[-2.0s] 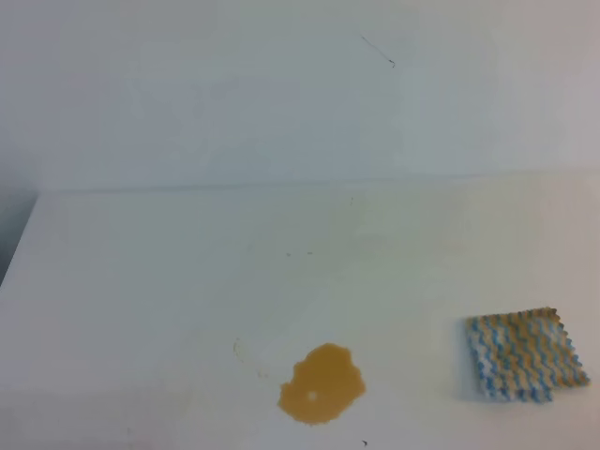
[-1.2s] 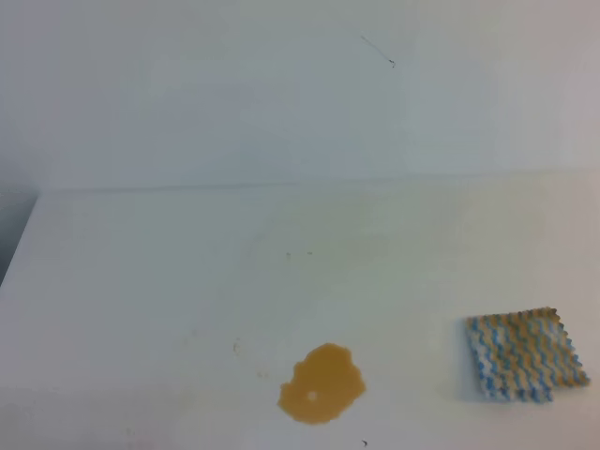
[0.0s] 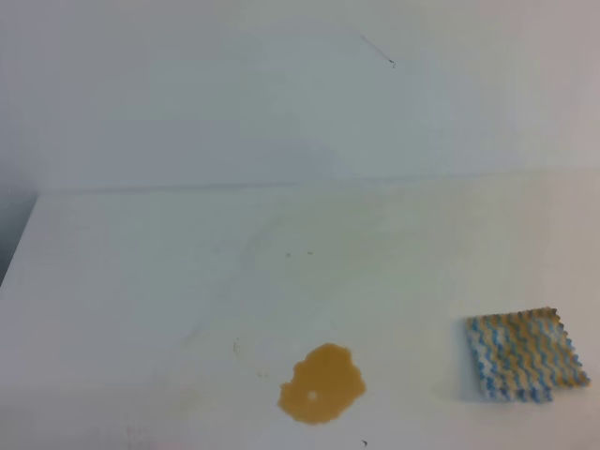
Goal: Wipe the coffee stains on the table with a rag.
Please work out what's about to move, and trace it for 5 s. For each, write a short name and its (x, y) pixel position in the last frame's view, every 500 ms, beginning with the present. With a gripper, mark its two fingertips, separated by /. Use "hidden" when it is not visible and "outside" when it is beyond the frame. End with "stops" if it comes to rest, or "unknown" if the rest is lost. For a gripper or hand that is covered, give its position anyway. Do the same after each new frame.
blue and tan zigzag rag: (525, 354) (525, 354) (525, 354) (525, 354) (525, 355) (525, 356) (525, 356) (459, 355) (410, 348) (365, 358) (321, 387)
robot's right gripper: outside outside outside outside outside (514, 326)/(566, 291) (517, 375)/(546, 353) (491, 361)/(492, 361) (398, 308)/(399, 307) (364, 350)/(365, 349) (278, 437)/(279, 436)

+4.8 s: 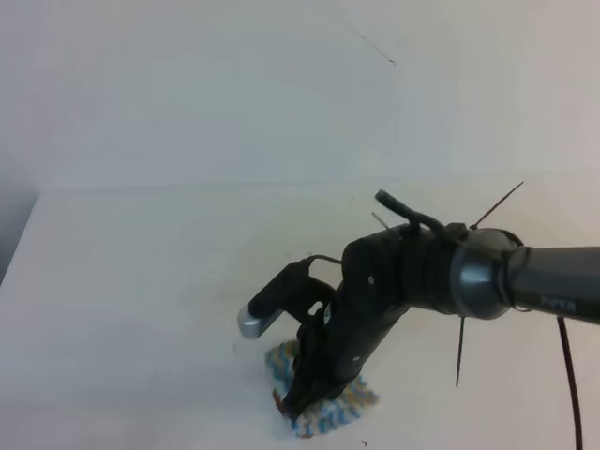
blue and tan zigzag rag: (317, 388) (328, 385) (328, 358) (276, 382) (304, 388) (404, 354) (456, 342) (447, 343) stops
robot's right gripper: (311, 399)/(312, 399) (290, 436)/(290, 436) (343, 343)/(344, 343) (247, 390)/(247, 390) (294, 281)/(295, 280) (491, 244)/(492, 244) (438, 319)/(455, 314) (415, 280)/(458, 260) (577, 185)/(578, 185) outside outside

